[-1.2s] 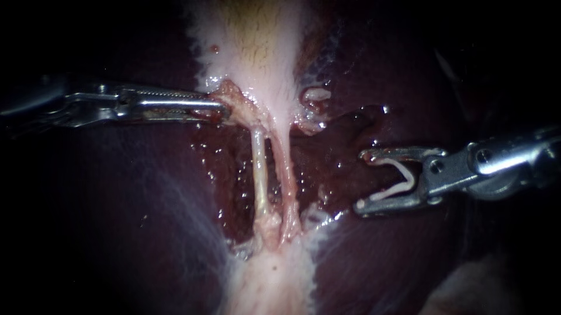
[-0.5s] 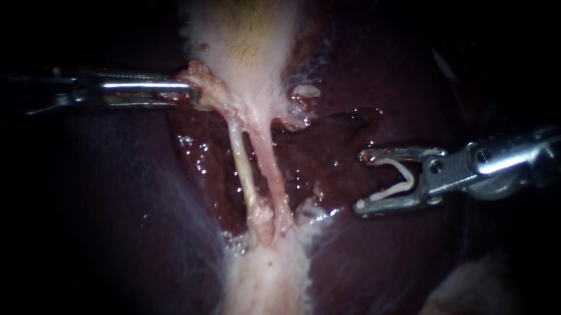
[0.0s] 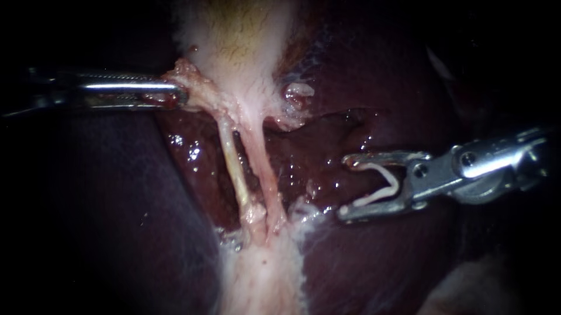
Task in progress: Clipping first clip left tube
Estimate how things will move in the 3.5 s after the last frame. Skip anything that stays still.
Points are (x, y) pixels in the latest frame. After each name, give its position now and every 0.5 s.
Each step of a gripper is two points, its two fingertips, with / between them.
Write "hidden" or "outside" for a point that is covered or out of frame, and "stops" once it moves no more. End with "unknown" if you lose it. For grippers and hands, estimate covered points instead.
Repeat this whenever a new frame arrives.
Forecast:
white surgical clip: (376, 185) (308, 205) (283, 210) (268, 211) (253, 212) (245, 225) (239, 242) (234, 255)
pale yellowish tube: (234, 164) (234, 166) (234, 168) (235, 169) (235, 171) (233, 179) (229, 189) (227, 197)
right gripper: (345, 161)/(339, 214) (276, 182)/(274, 236) (251, 188)/(250, 240) (237, 190)/(237, 240) (224, 191)/(224, 240) (215, 209)/(216, 251) (207, 230)/(210, 265) (201, 248)/(205, 276)

